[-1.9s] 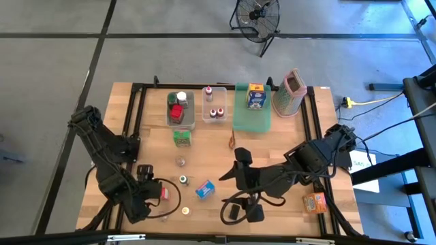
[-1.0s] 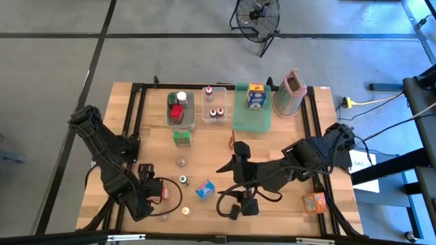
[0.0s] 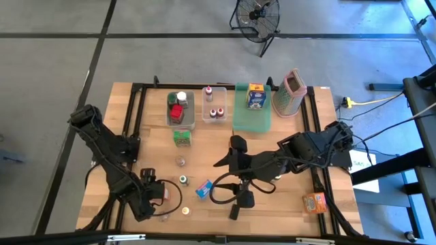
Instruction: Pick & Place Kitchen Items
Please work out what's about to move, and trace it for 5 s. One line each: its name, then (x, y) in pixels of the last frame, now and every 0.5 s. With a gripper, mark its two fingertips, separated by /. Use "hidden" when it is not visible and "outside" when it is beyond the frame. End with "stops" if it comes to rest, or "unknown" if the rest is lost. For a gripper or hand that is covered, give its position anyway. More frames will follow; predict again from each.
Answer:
red food box: (160, 194) (160, 194) (160, 194) (160, 194) (160, 194) (160, 194) (160, 194) (160, 194) (157, 194) (155, 194) (164, 173)
robot's left gripper: (155, 188)/(154, 203) (159, 182)/(159, 198) (157, 183)/(157, 199) (158, 184)/(158, 198) (159, 186)/(159, 200) (159, 187)/(159, 201) (159, 188)/(159, 199) (159, 190)/(159, 198) (157, 191)/(156, 199) (154, 189)/(154, 196) (160, 172)/(158, 179)

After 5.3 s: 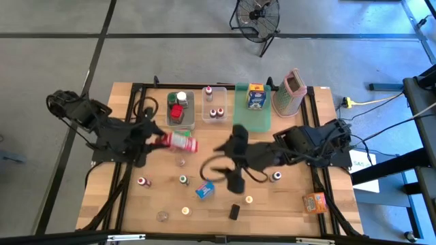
red food box: (178, 142) (189, 136) (194, 130) (197, 124) (198, 121) (198, 122) (198, 122) (198, 122) (198, 122) (197, 122) (194, 122)
robot's left gripper: (171, 138)/(171, 146) (185, 130)/(184, 139) (186, 130)/(185, 138) (192, 120)/(192, 129) (195, 119)/(196, 127) (196, 119)/(196, 127) (196, 119)/(197, 127) (196, 119)/(197, 128) (197, 118)/(197, 128) (191, 110)/(193, 124) (170, 107)/(170, 120)
robot's right gripper: (211, 169)/(214, 151) (200, 149)/(203, 131) (197, 142)/(202, 121) (199, 134)/(204, 112) (200, 135)/(202, 114) (199, 134)/(201, 115) (200, 132)/(202, 118) (202, 131)/(203, 121) stops

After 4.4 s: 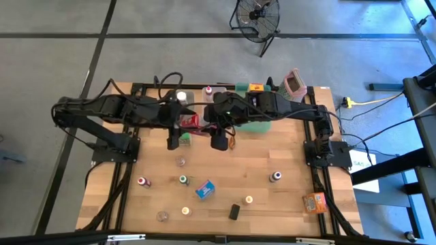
red food box: (198, 122) (195, 122) (191, 123) (188, 124) (186, 128) (185, 126) (185, 125) stops
robot's left gripper: (196, 113)/(198, 127) (171, 101)/(172, 115) (174, 115)/(174, 128) (175, 120)/(175, 133) (174, 123)/(173, 137) (168, 121)/(168, 134) (177, 124)/(177, 137) (179, 122)/(179, 136) (182, 117)/(184, 134) (184, 115)/(185, 133) (182, 111)/(184, 129)
robot's right gripper: (202, 132)/(203, 122) (201, 132)/(202, 122) (192, 129)/(192, 119) (189, 129)/(189, 118) (188, 131)/(187, 120) stops

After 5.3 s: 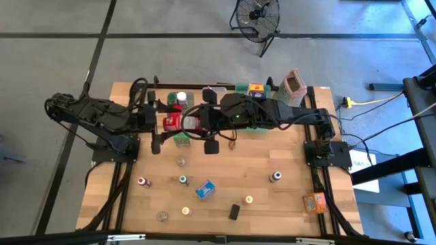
robot's right gripper: (185, 131)/(185, 119) (184, 130)/(184, 118) (179, 134)/(178, 121) (177, 137)/(177, 123) (177, 137)/(177, 123) (178, 137)/(177, 123) (181, 132)/(184, 114) (202, 125)/(209, 108) (216, 122)/(226, 107) (214, 123)/(230, 100) (215, 132)/(219, 103)

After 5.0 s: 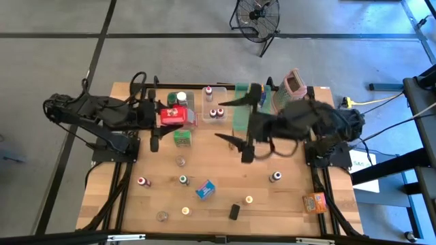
red food box: (178, 117) (189, 118) (199, 120) (199, 119) (199, 119) (199, 119) (198, 119) (198, 120) stops
robot's left gripper: (183, 114)/(184, 126) (192, 117)/(193, 127) (197, 119)/(197, 128) (197, 118)/(197, 127) (196, 118)/(196, 128) stops
robot's right gripper: (215, 132)/(219, 103) (213, 127)/(214, 102) (215, 140)/(213, 117) (213, 128)/(217, 106) (200, 129)/(204, 108) (197, 129)/(201, 108) (195, 128)/(199, 109) (195, 127)/(197, 113) (194, 126)/(196, 116) (195, 126)/(196, 118) (195, 129)/(197, 120)

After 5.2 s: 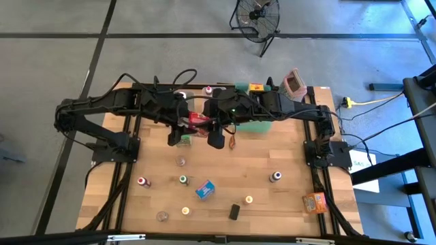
red food box: (200, 124) (203, 125) (231, 119) (268, 108) (307, 102) (319, 108) (310, 114) (280, 114) (269, 111) (262, 111) (258, 110)
robot's right gripper: (197, 129)/(198, 120) (201, 129)/(202, 121) (222, 127)/(223, 119) (265, 110)/(267, 101) (307, 103)/(306, 95) (343, 100)/(343, 93) (308, 119)/(310, 113) (278, 110)/(282, 105) (261, 113)/(264, 108) (258, 110)/(260, 105) (255, 112)/(257, 107)

